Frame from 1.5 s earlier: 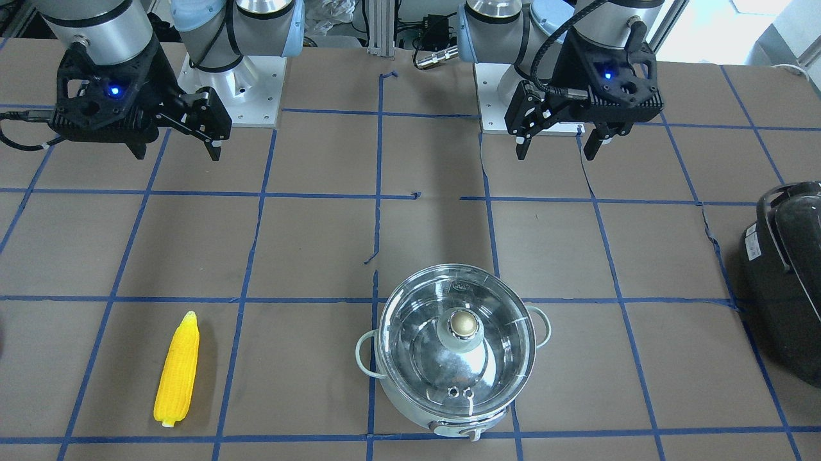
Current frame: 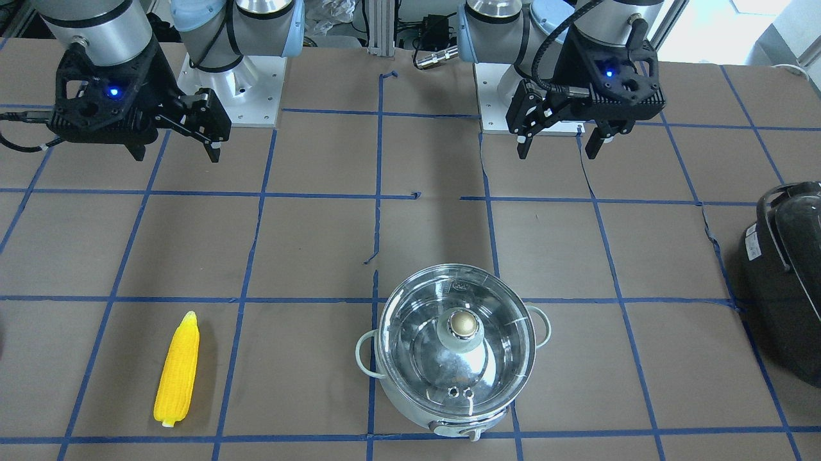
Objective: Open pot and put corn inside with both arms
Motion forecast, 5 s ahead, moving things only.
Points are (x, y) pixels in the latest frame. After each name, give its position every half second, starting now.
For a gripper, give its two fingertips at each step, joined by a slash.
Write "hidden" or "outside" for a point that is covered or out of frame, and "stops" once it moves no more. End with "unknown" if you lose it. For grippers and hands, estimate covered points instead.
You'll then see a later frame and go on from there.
yellow corn cob: (177, 370) (177, 370) (177, 370) (177, 370) (177, 370) (177, 370) (177, 370) (177, 370) (149, 387) (135, 393) (143, 384)
glass pot lid with knob: (458, 338) (458, 338) (458, 338) (458, 338) (458, 338) (458, 338) (458, 338) (458, 338) (458, 338) (475, 338) (512, 337)
robot's left gripper: (585, 156)/(523, 156) (584, 156)/(522, 156) (585, 156)/(523, 156) (585, 156)/(522, 156) (583, 161)/(521, 162) (578, 227)/(516, 229) (542, 298)/(479, 301) (496, 320)/(435, 318) (490, 327)/(431, 329) (475, 334)/(444, 335) (504, 332)/(471, 334)
robot's right gripper: (215, 163)/(147, 162) (215, 163)/(146, 162) (208, 173)/(140, 171) (198, 252)/(132, 250) (204, 330)/(143, 328) (199, 372)/(142, 370) (208, 374)/(156, 372) (203, 376)/(163, 374) (176, 393)/(155, 391) (140, 406)/(118, 402) (151, 395)/(129, 391)

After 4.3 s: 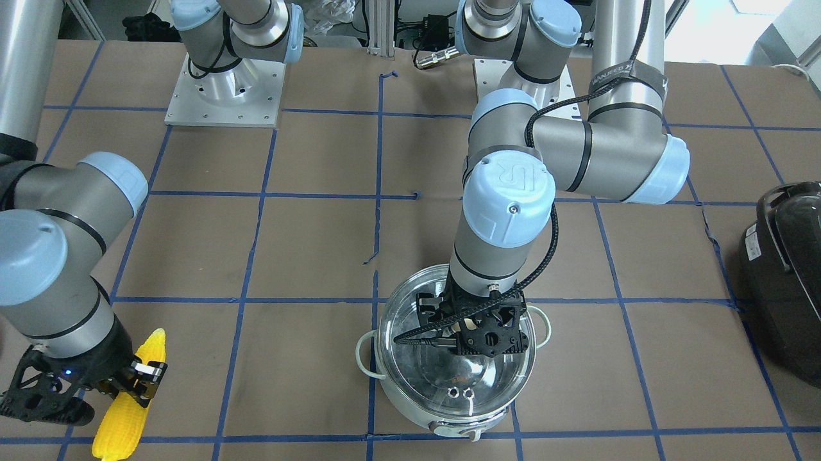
yellow corn cob: (131, 397) (139, 388) (147, 379) (211, 366) (324, 350) (388, 345) (418, 349) (448, 353) stops
glass pot lid with knob: (458, 338) (495, 338) (531, 337) (569, 327) (608, 309) (624, 303) stops
robot's left gripper: (485, 330)/(434, 332) (481, 334)/(449, 335) (546, 329)/(514, 331) (618, 314)/(587, 315) (643, 297)/(616, 296) (648, 293)/(622, 294) (642, 293)/(618, 295) (645, 301)/(621, 303) (646, 302)/(622, 304) (656, 299)/(619, 303) (681, 283)/(629, 286)
robot's right gripper: (150, 405)/(129, 403) (145, 404)/(123, 400) (160, 384)/(138, 381) (199, 378)/(176, 375) (334, 341)/(312, 338) (435, 329)/(414, 329) (476, 342)/(454, 344) (494, 338)/(433, 343) (440, 313)/(373, 317) (302, 242)/(232, 240) (255, 187)/(188, 181)

